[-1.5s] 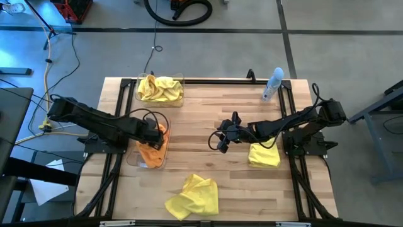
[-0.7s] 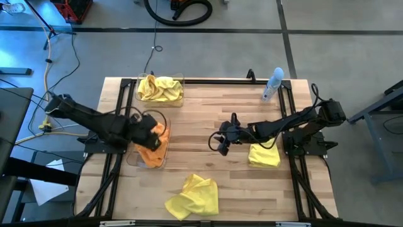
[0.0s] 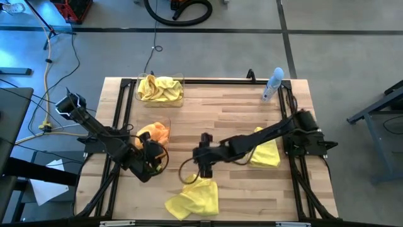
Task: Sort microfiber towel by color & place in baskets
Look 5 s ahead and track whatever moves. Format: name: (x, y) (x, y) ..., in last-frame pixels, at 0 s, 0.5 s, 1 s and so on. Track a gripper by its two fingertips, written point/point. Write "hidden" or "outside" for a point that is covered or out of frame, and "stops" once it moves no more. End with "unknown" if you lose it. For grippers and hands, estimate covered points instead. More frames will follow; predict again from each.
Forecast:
yellow microfiber towel: (195, 197) (195, 197) (195, 197) (197, 178) (199, 161) (203, 143) (203, 144) (204, 142) (204, 139) (202, 140) (198, 126)
robot's left gripper: (163, 146)/(166, 154) (167, 153)/(168, 162) (164, 160)/(166, 168) (166, 158)/(168, 167) (172, 150)/(174, 158) (206, 128)/(208, 136) (216, 131)/(217, 140) (214, 129)/(215, 138) (214, 130)/(215, 138) (213, 129)/(214, 137) (205, 127)/(206, 127)
robot's right gripper: (194, 162)/(195, 152) (201, 184)/(200, 173) (201, 182)/(201, 181) (203, 159)/(203, 159) (211, 145)/(211, 145) (212, 139)/(212, 139) (213, 136)/(213, 136) (215, 134)/(215, 134) (213, 134)/(213, 134) (209, 135)/(209, 135) (213, 137)/(214, 134)

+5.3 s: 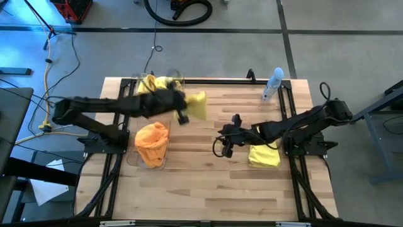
yellow microfiber towel: (193, 105) (182, 80) (167, 90) (163, 93) stops
robot's left gripper: (195, 100)/(195, 100) (183, 72)/(183, 72) (173, 82)/(173, 82) (168, 90)/(168, 91) (165, 83)/(168, 89) (161, 82)/(164, 87) (165, 93)/(166, 93) (163, 87)/(164, 89) (157, 78)/(161, 81) (165, 88)/(169, 91) (163, 85)/(166, 88)

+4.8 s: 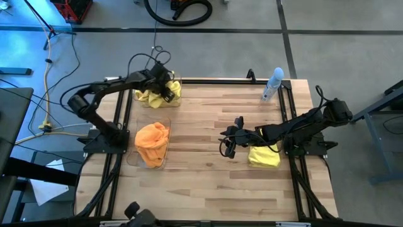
yellow microfiber towel: (264, 150) (264, 150) (264, 150) (264, 150) (264, 150) (263, 149) (253, 140) (224, 116) (211, 125) (209, 130) (195, 115)
robot's left gripper: (165, 89)/(168, 92) (156, 83)/(160, 86) (172, 118)/(173, 123) (177, 124)/(178, 129) (177, 126)/(178, 131) (177, 126)/(178, 131) (177, 126)/(178, 131) (181, 119)/(181, 125) (193, 107)/(196, 118) (215, 113)/(217, 123) (204, 116)/(204, 116)
robot's right gripper: (219, 139)/(220, 134) (219, 139)/(220, 134) (219, 139)/(221, 134) (235, 134)/(239, 130) (266, 129)/(271, 127) (253, 131)/(257, 129) (244, 123)/(244, 123) (224, 102)/(224, 102) (211, 110)/(211, 110) (205, 113)/(205, 113) (213, 109)/(214, 108)

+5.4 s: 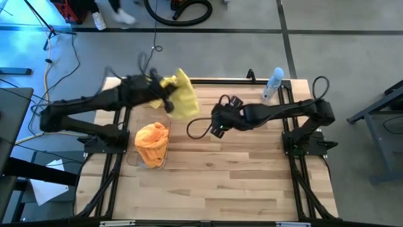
yellow microfiber towel: (180, 96) (162, 84) (158, 90) stops
robot's left gripper: (182, 86)/(182, 86) (154, 66)/(154, 66) (151, 77)/(151, 77) (157, 89)/(161, 92) (155, 84)/(161, 87) (148, 88)/(155, 90) (153, 93)/(160, 94) (154, 96)/(161, 97) (153, 86)/(159, 87) (157, 86)/(163, 86) (158, 86)/(164, 86)
robot's right gripper: (217, 117)/(220, 111) (219, 134)/(223, 129) stops

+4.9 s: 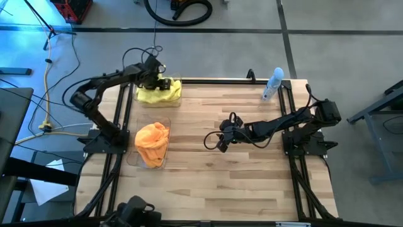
robot's left gripper: (159, 88)/(165, 89) (155, 81)/(161, 83) (178, 119)/(178, 120) (173, 130)/(173, 130) (165, 131)/(165, 131) (161, 131)/(161, 131) stops
robot's right gripper: (217, 135)/(220, 130) (217, 135)/(220, 130) (217, 134)/(220, 130) (217, 134)/(221, 130) (217, 134)/(221, 130) (217, 134)/(221, 130) (217, 134)/(221, 130) (217, 134)/(221, 130) (217, 134)/(220, 129) (218, 136)/(221, 132) (221, 142)/(221, 142)

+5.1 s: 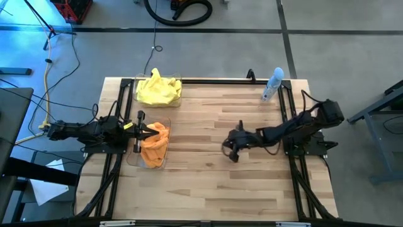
robot's right gripper: (222, 144)/(222, 144) (236, 139)/(236, 139) (246, 137)/(246, 137) (251, 136)/(251, 136) (253, 131)/(253, 131) stops

